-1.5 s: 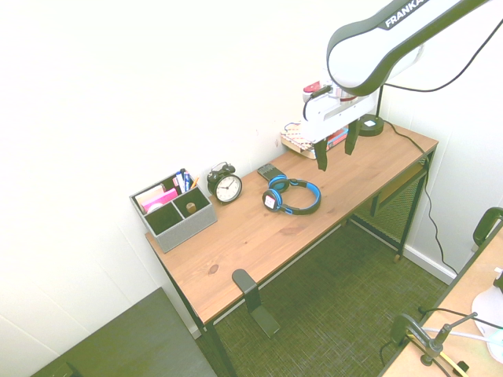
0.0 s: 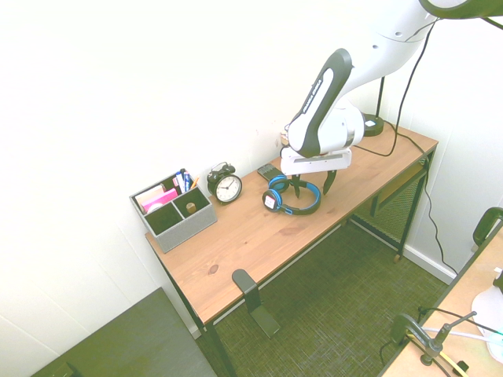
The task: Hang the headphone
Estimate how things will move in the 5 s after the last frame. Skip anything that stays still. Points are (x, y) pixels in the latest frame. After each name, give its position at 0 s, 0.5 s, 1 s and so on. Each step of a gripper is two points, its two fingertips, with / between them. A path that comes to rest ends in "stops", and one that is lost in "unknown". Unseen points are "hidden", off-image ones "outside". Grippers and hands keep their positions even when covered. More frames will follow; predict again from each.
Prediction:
blue and black headphones: (292, 196) (291, 196) (291, 197) (290, 198) (287, 206) (284, 236) (279, 292) (275, 325) (270, 332) (267, 339) (268, 336)
robot gripper: (298, 197)/(324, 195) (303, 198)/(322, 196) (307, 199)/(320, 198) (311, 202)/(318, 201) (313, 208)/(317, 207) (308, 226)/(312, 224) (295, 267)/(298, 264) (286, 292)/(288, 288) (279, 300)/(282, 296) (273, 307)/(276, 302) (266, 312)/(276, 295)

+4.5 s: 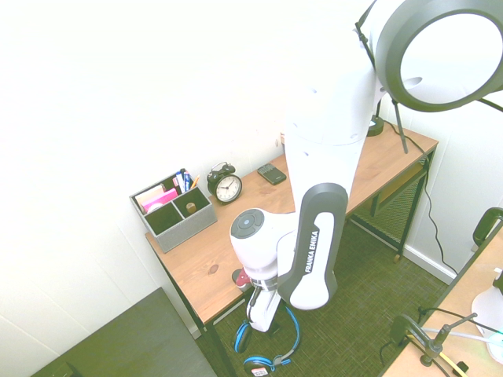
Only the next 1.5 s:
blue and black headphones: (266, 339) (268, 337) (268, 329) (265, 331)
robot gripper: (273, 306)/(276, 302) (266, 312)/(276, 295) (258, 306)/(272, 282) (245, 286)/(261, 262)

